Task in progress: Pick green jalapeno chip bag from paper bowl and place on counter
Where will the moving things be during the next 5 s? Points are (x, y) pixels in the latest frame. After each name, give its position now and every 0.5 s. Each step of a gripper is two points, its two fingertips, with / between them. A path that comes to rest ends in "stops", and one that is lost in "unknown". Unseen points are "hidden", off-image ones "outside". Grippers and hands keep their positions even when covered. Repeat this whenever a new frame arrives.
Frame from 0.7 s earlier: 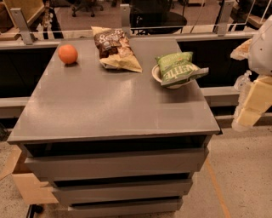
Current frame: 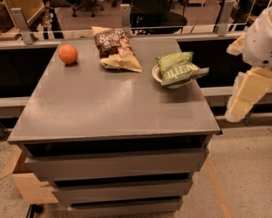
green jalapeno chip bag: (178, 69) (178, 69) (178, 69) (178, 69) (179, 68) (181, 68) (182, 67) (172, 58) (157, 46) (138, 55) (124, 69)
white paper bowl: (173, 75) (173, 75) (173, 75) (173, 75) (174, 75) (176, 75) (178, 75) stops
robot gripper: (231, 119)/(228, 51) (208, 99)/(214, 45) (188, 88)/(199, 42) (181, 87)/(191, 45) (178, 83)/(187, 50) (179, 78)/(184, 58) (179, 73)/(182, 65) (172, 60)/(174, 54) (158, 48)/(160, 43) (140, 55)/(143, 50) (127, 70)/(129, 64)

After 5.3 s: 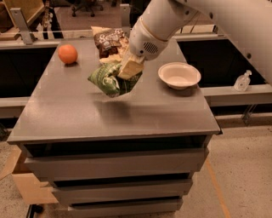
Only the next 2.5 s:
green jalapeno chip bag: (115, 79) (110, 88) (109, 88) (109, 92) (109, 102) (109, 102)
robot gripper: (118, 79)/(120, 74) (114, 88)/(116, 82) (113, 88)/(115, 82) (113, 92)/(114, 78) (115, 103)/(113, 64) (131, 105)/(130, 59)

